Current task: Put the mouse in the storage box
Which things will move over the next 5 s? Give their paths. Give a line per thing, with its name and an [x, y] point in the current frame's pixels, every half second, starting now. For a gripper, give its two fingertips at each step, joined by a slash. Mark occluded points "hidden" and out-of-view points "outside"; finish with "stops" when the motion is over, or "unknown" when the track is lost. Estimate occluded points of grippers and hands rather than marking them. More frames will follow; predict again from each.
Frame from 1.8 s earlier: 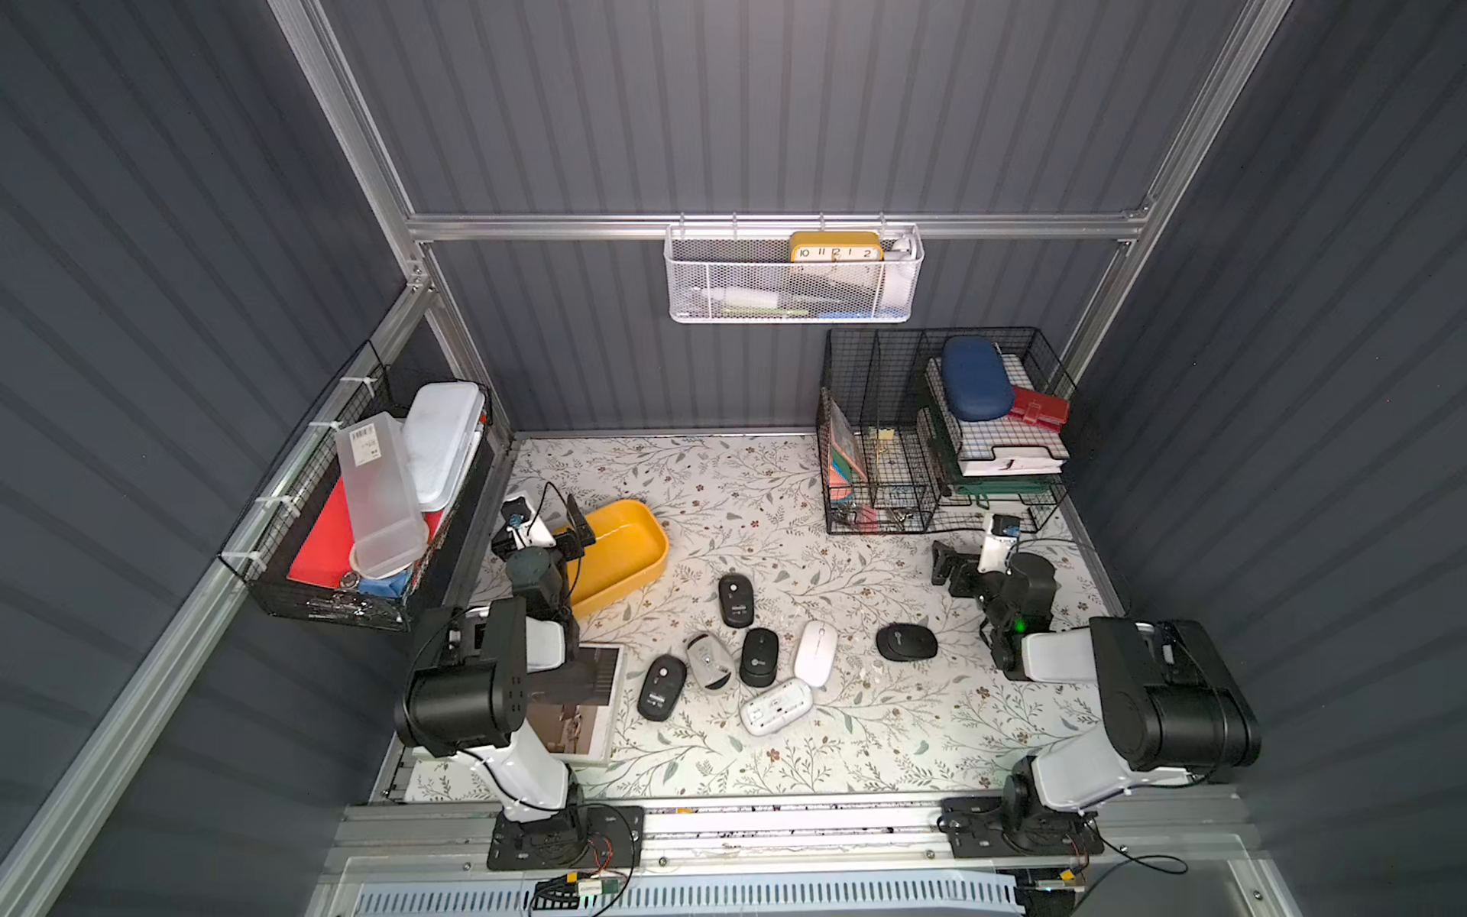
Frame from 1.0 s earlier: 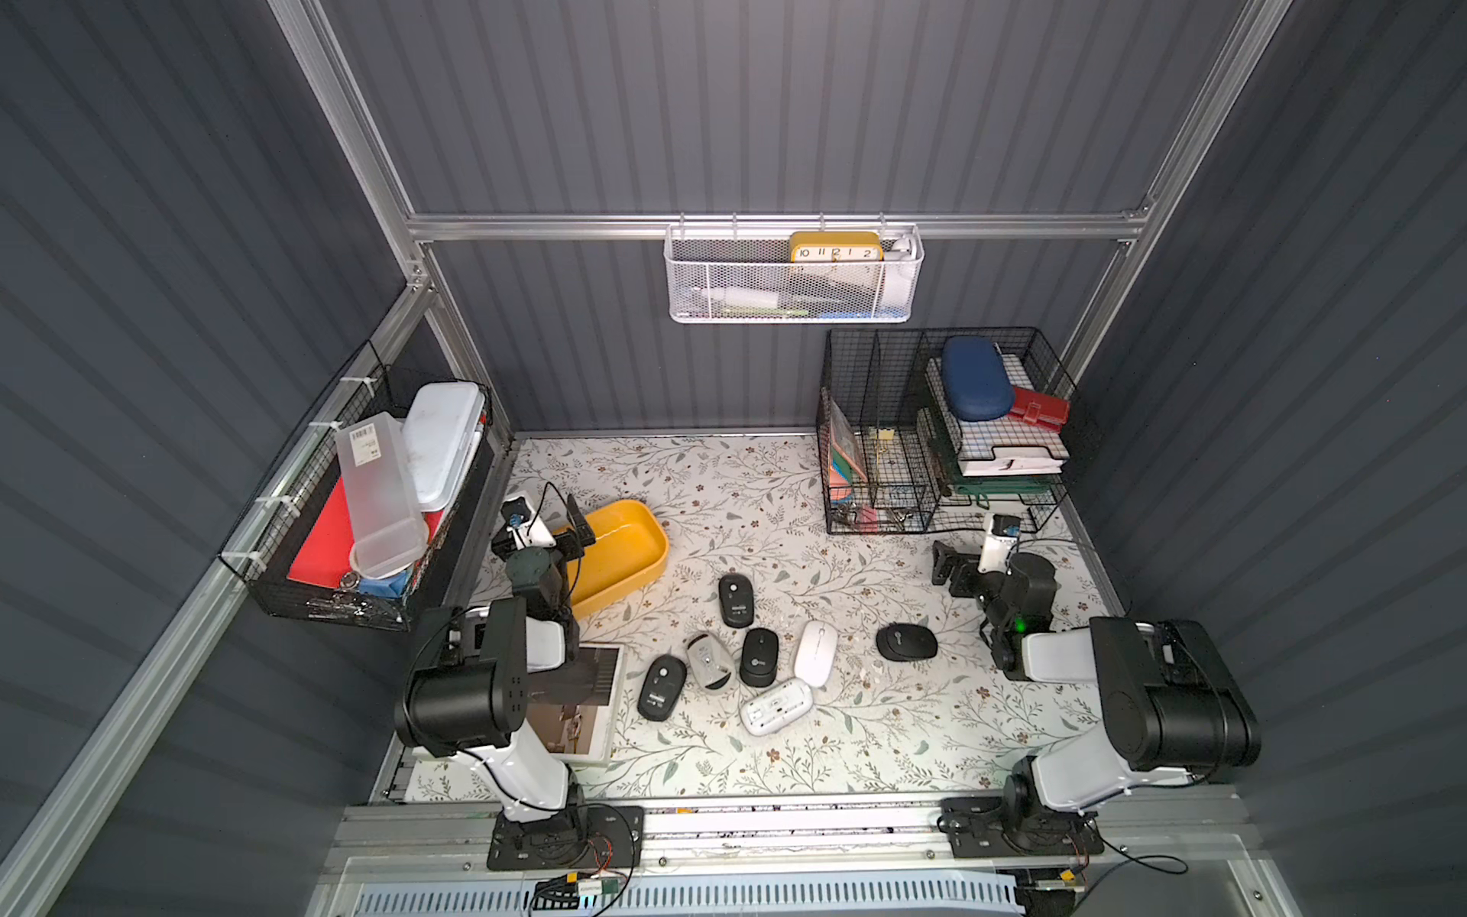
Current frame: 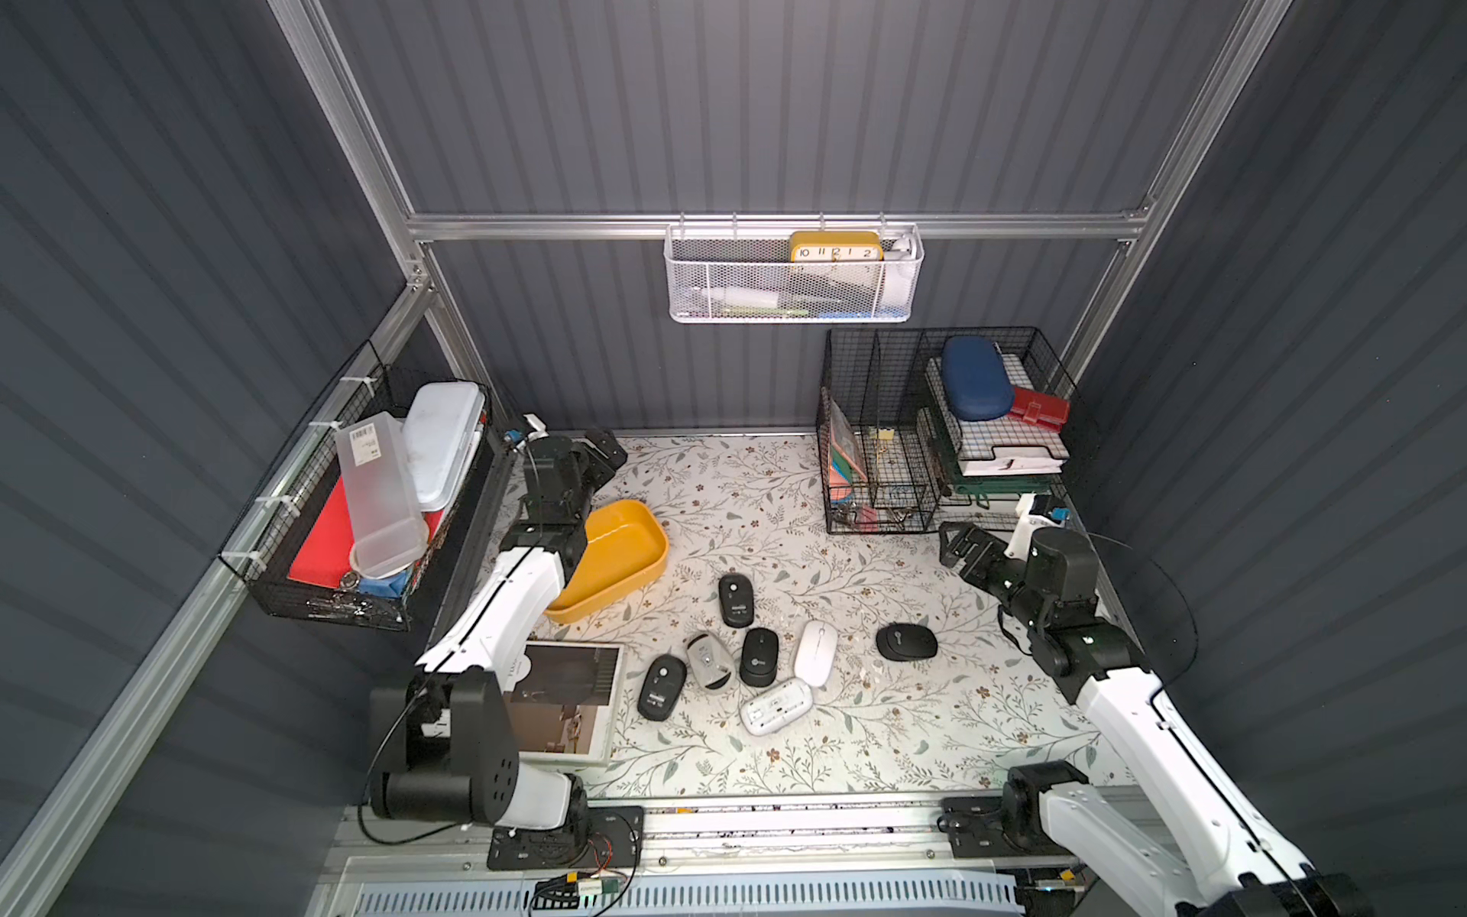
yellow storage box: [603, 559] [625, 553] [647, 546] [665, 541] [665, 541] [665, 543] [706, 532] [738, 523] stops
robot's left gripper: [567, 467]/[607, 432] [620, 515]/[659, 485] [683, 521]/[724, 497] [759, 509]/[801, 492] [740, 489]/[786, 470] [709, 523]/[751, 502] [764, 516]/[807, 499] [808, 506]/[850, 492] [718, 473]/[765, 450] [591, 534]/[630, 497] [592, 535]/[630, 498]
robot's right gripper: [942, 526]/[988, 547] [886, 555]/[937, 566] [879, 559]/[932, 567] [891, 558]/[947, 566] [900, 556]/[957, 566] [900, 557]/[957, 567] [906, 559]/[963, 569] [917, 560]/[976, 573] [829, 583]/[885, 572] [726, 617]/[774, 598] [707, 616]/[750, 597]

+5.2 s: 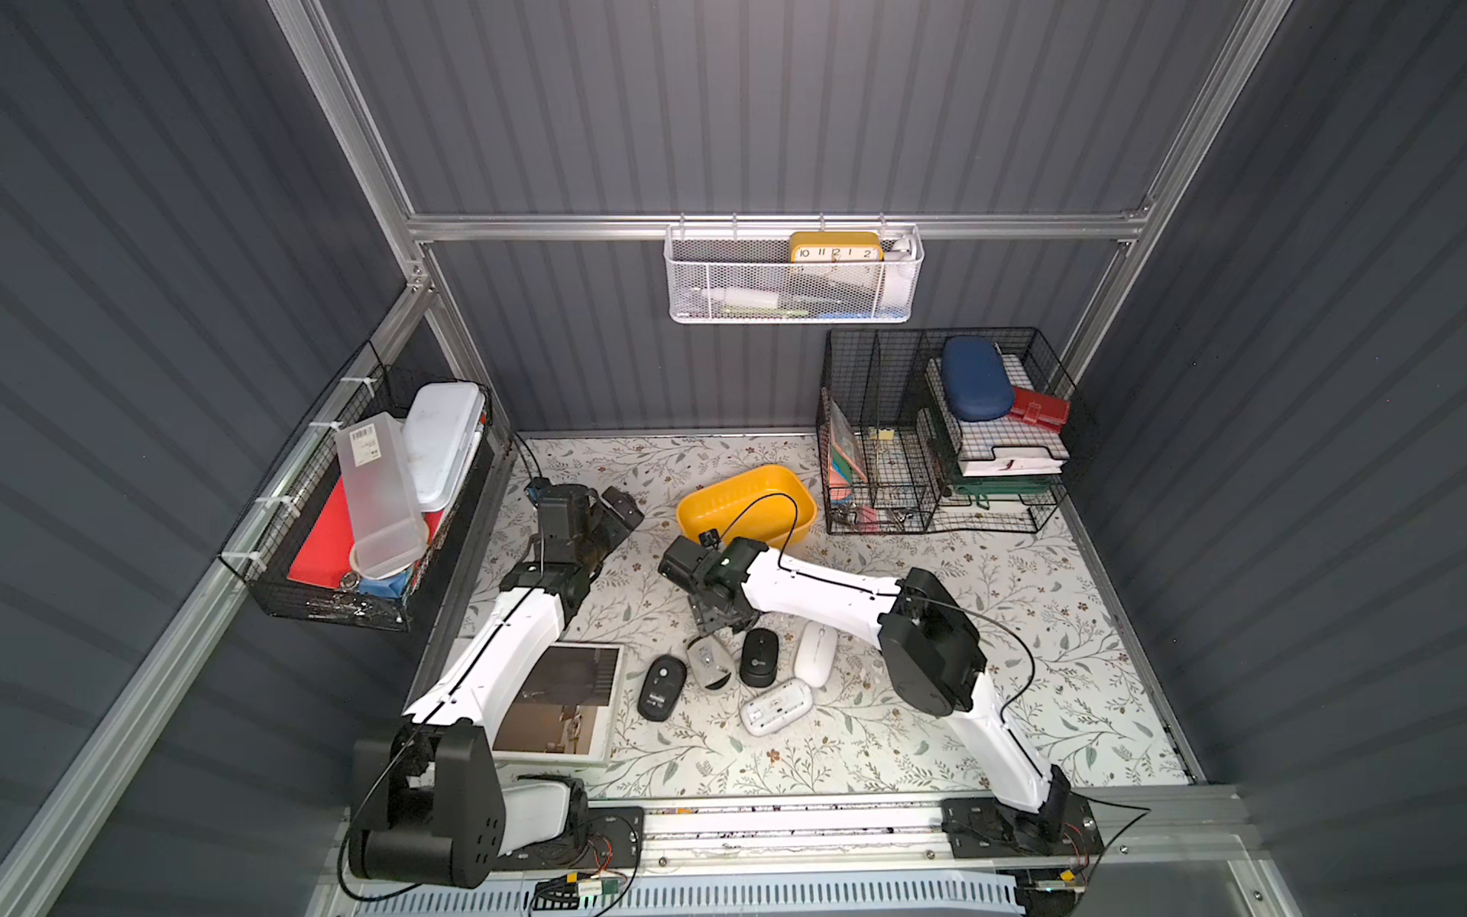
black mouse: [736, 598] [736, 603] [737, 603] [754, 603] [755, 584] [763, 570] [751, 561] [747, 554] [748, 546] [749, 530] [751, 490]
robot's left gripper: [591, 537]/[629, 500] [591, 534]/[629, 497] [590, 534]/[628, 497] [602, 533]/[641, 500] [660, 517]/[700, 494] [702, 533]/[739, 518] [723, 533]/[758, 522] [739, 543]/[763, 537] [749, 543]/[762, 539] [749, 521]/[762, 518] [727, 464]/[743, 464]
robot's right gripper: [713, 615]/[755, 597] [710, 608]/[746, 591] [714, 607]/[744, 593] [736, 608]/[767, 598] [740, 580]/[772, 573] [747, 563]/[779, 553] [737, 555]/[768, 541] [737, 552]/[768, 537] [738, 552]/[769, 536] [738, 544]/[791, 525] [850, 544]/[906, 549]

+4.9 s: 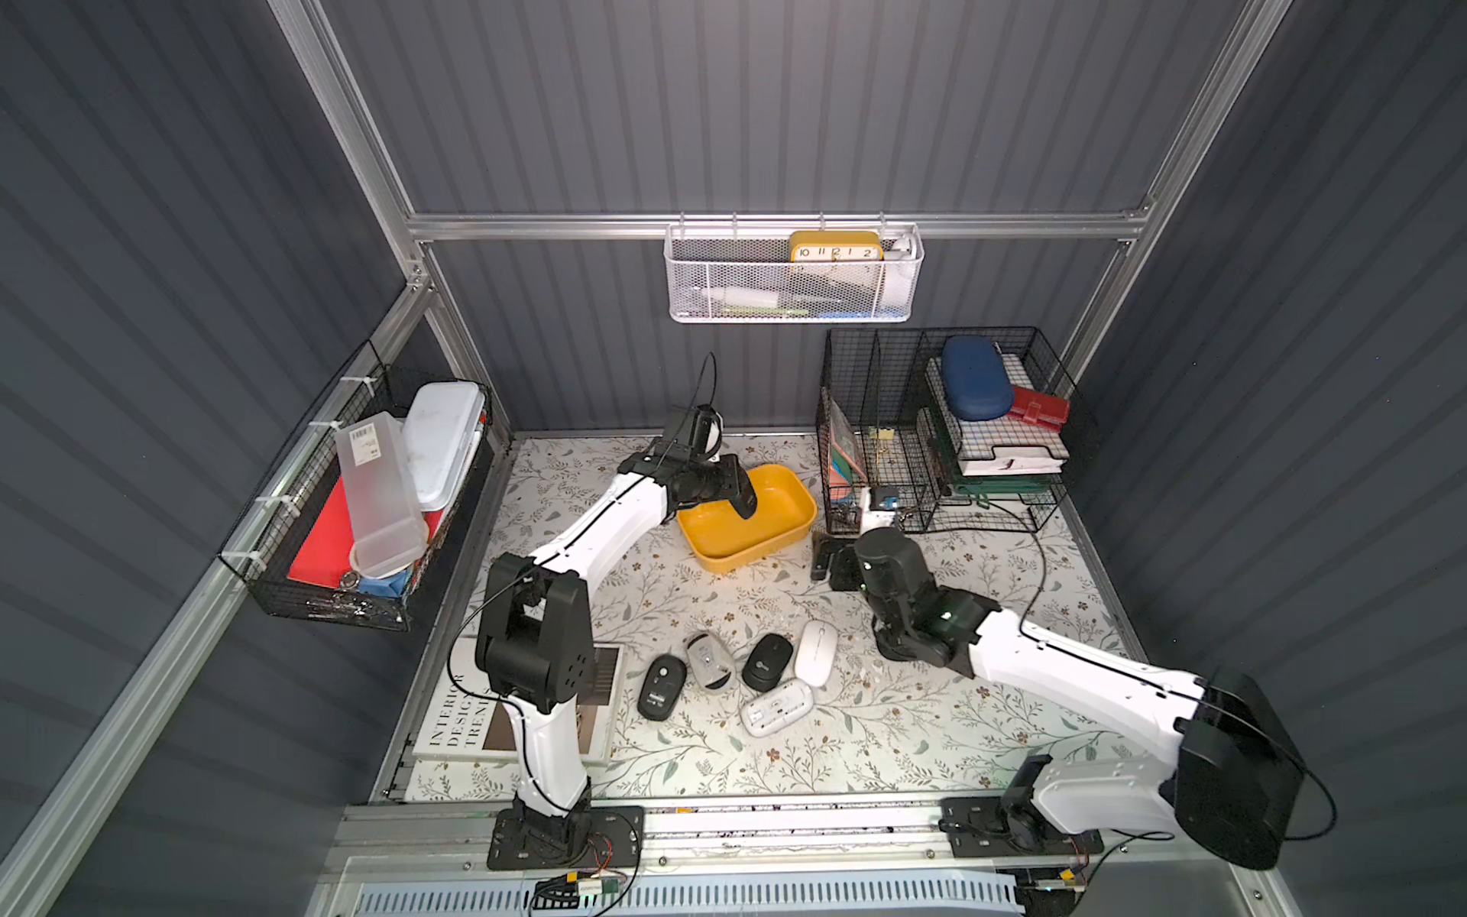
black mouse: [738, 488] [786, 493] hidden hidden hidden [761, 520] stops
robot's left gripper: [730, 481]/[745, 479] [763, 480]/[778, 485] [751, 486]/[764, 493] [759, 491]/[772, 499] [765, 491]/[785, 503] [765, 492]/[795, 507] [690, 452]/[737, 448] [603, 475]/[658, 450] [574, 483]/[630, 453] stops
robot's right gripper: [814, 536]/[870, 534] [870, 555]/[926, 563] [873, 557]/[928, 566] [872, 559]/[928, 567] [872, 559]/[928, 567] [870, 561]/[925, 568] [811, 593]/[866, 579] [716, 653]/[764, 624] [700, 671]/[744, 644] [702, 675]/[740, 655] [692, 676]/[727, 659]

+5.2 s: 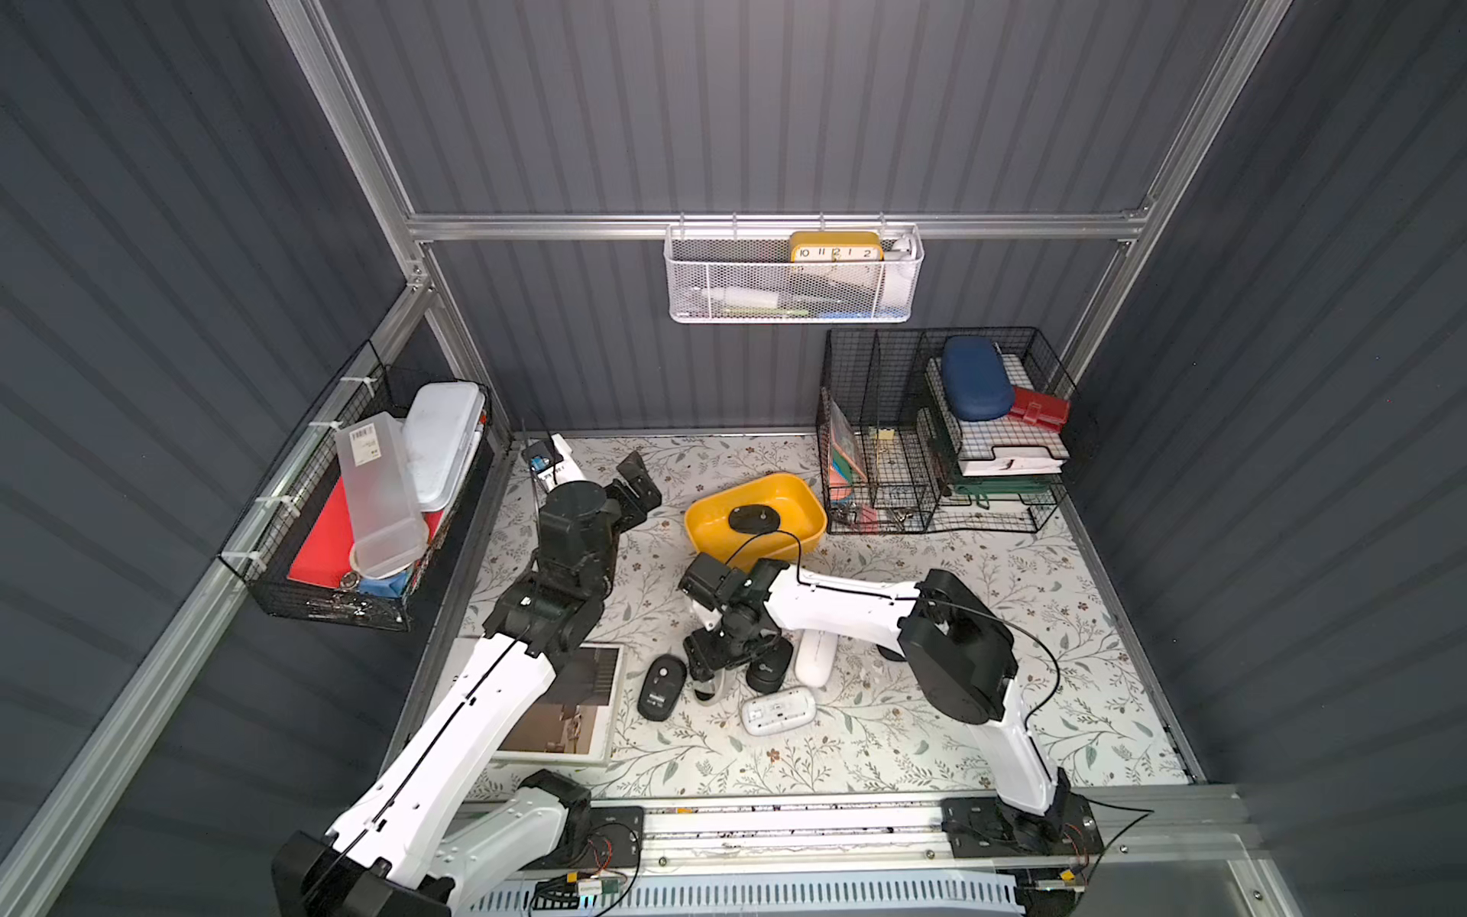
gray mouse: [704, 672] [721, 659] [760, 596] [796, 571] [814, 578] [800, 580] hidden hidden hidden hidden hidden
robot's left gripper: [578, 485]/[634, 455] [582, 486]/[638, 458] [621, 483]/[674, 462] [695, 494]/[741, 479] [720, 502]/[762, 487] [675, 508]/[716, 484] [573, 497]/[611, 461] [557, 503]/[595, 465] [544, 504]/[581, 464] [534, 505]/[572, 465] [524, 507]/[562, 466]
robot's right gripper: [694, 676]/[726, 660] [710, 667]/[730, 657] [772, 572]/[792, 577] [799, 559]/[820, 553] [793, 555]/[813, 540] [778, 538]/[796, 522] [755, 522]/[764, 502] [733, 542]/[736, 521] stops

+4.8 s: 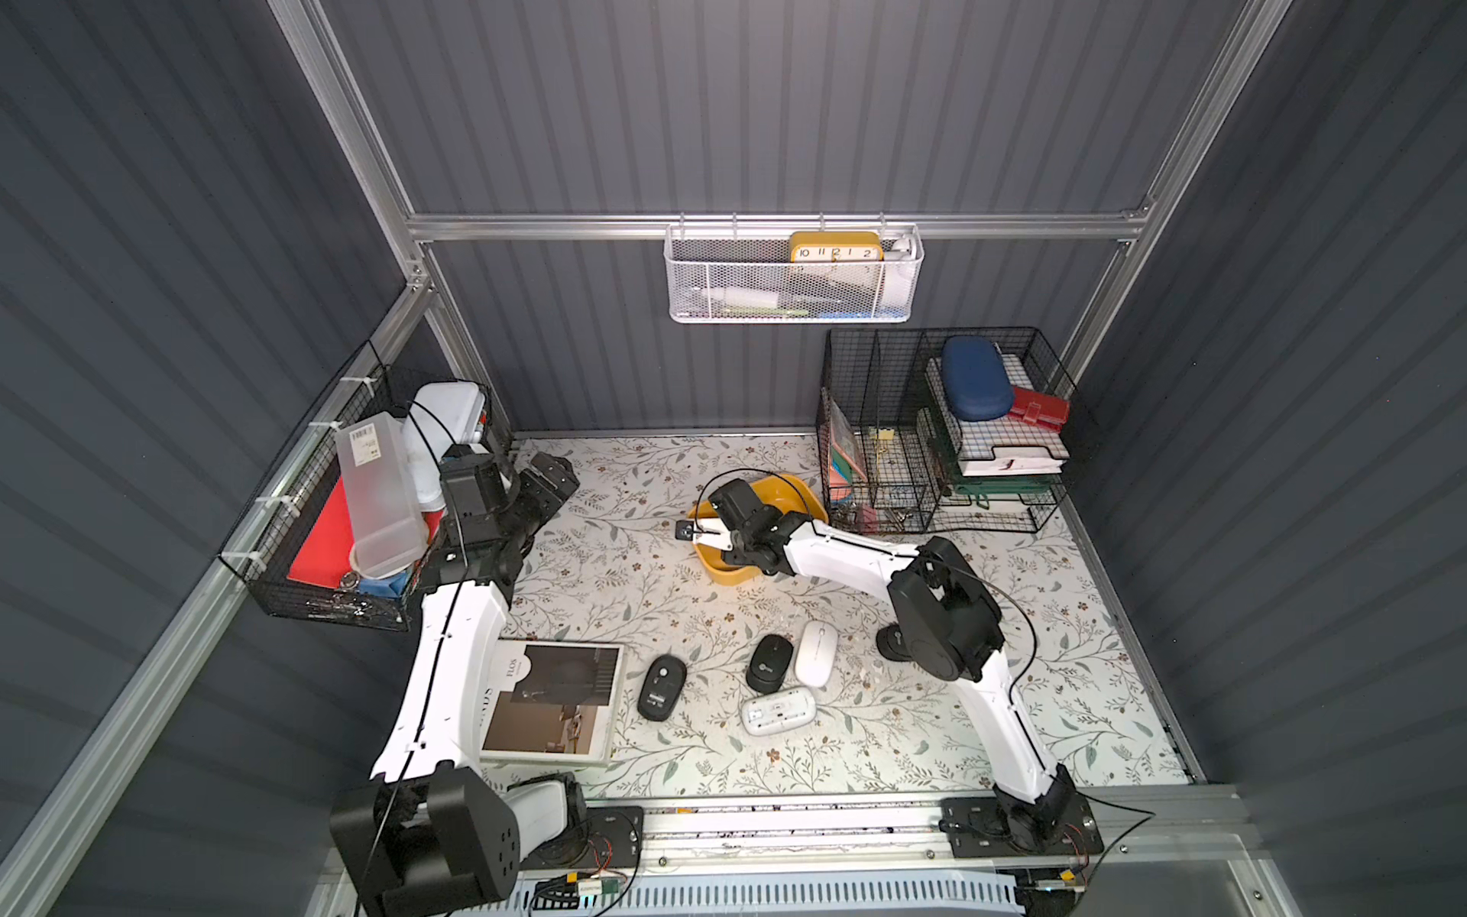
robot's right gripper: [733, 540]/[734, 512] [727, 546]/[728, 516] [732, 546]/[732, 520] [727, 528]/[732, 496] [727, 547]/[732, 515] [729, 545]/[735, 515] [725, 548]/[731, 521] [725, 539]/[729, 519] [737, 528]/[739, 508] [732, 544]/[735, 514] [729, 521]/[743, 483]

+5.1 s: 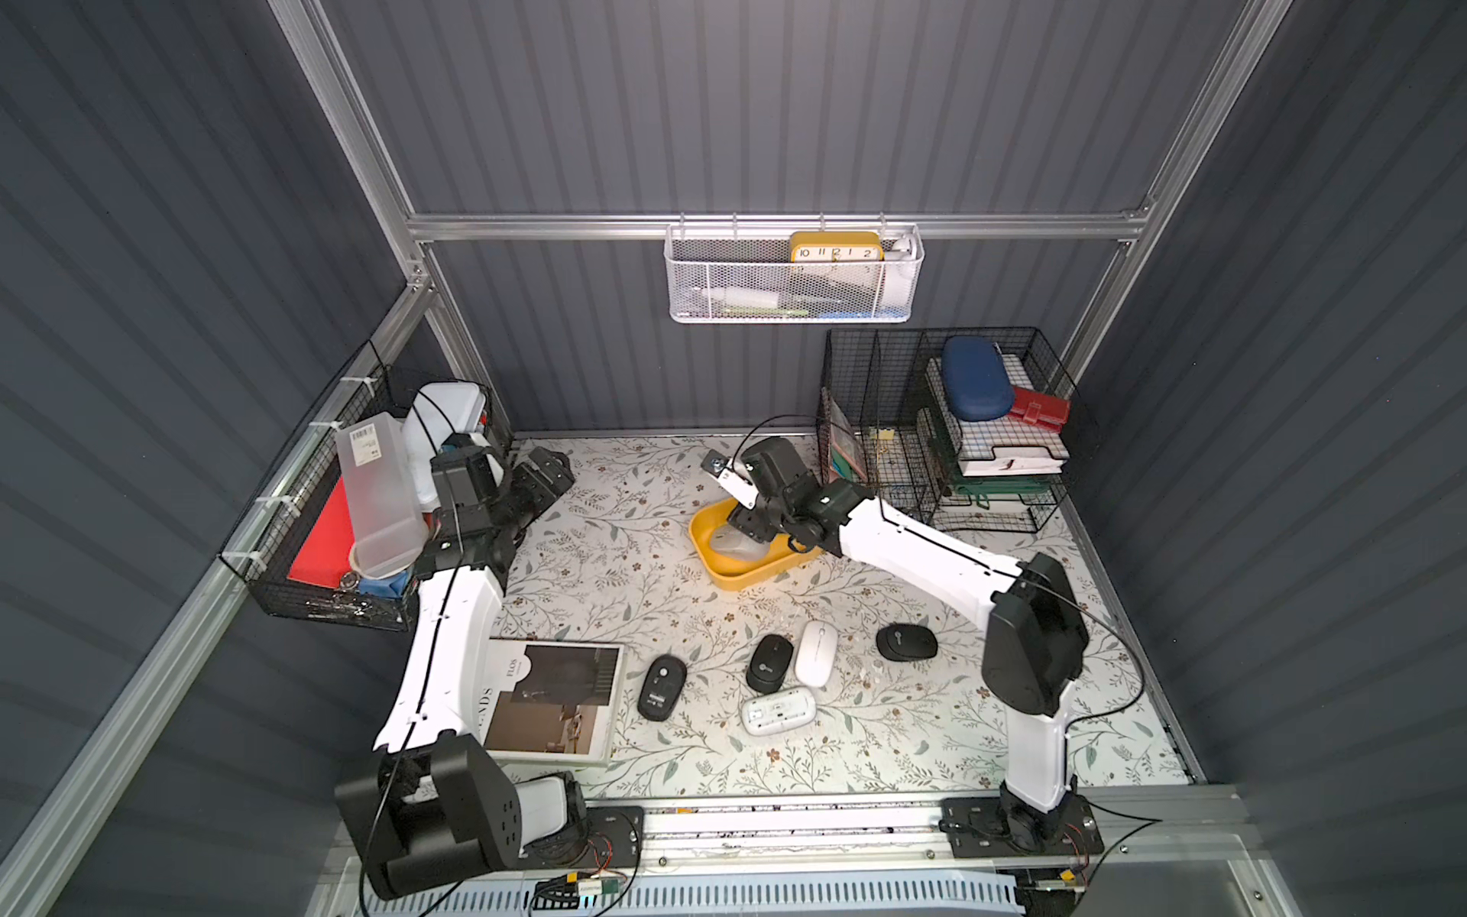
black mouse: [768, 663] [768, 663] [768, 663] [767, 663] [767, 661] [766, 621] [733, 495] [746, 520] [758, 530] [766, 541] [768, 543]
robot's left gripper: [524, 497]/[565, 461] [701, 550]/[754, 538] [750, 635]/[801, 641] [748, 650]/[791, 658] [747, 656]/[783, 665] [761, 623]/[794, 630] [718, 493]/[751, 491] [728, 515]/[759, 515] [750, 527]/[780, 529] [742, 520]/[784, 523] [708, 493]/[757, 488]
robot's right gripper: [739, 511]/[760, 474] [834, 523]/[876, 514] [841, 526]/[885, 523] [845, 529]/[889, 526] [845, 528]/[890, 525] [852, 528]/[897, 525] [864, 528]/[910, 526] [868, 535]/[915, 533] [868, 536]/[915, 534] [862, 545]/[907, 541] [824, 592]/[867, 579]

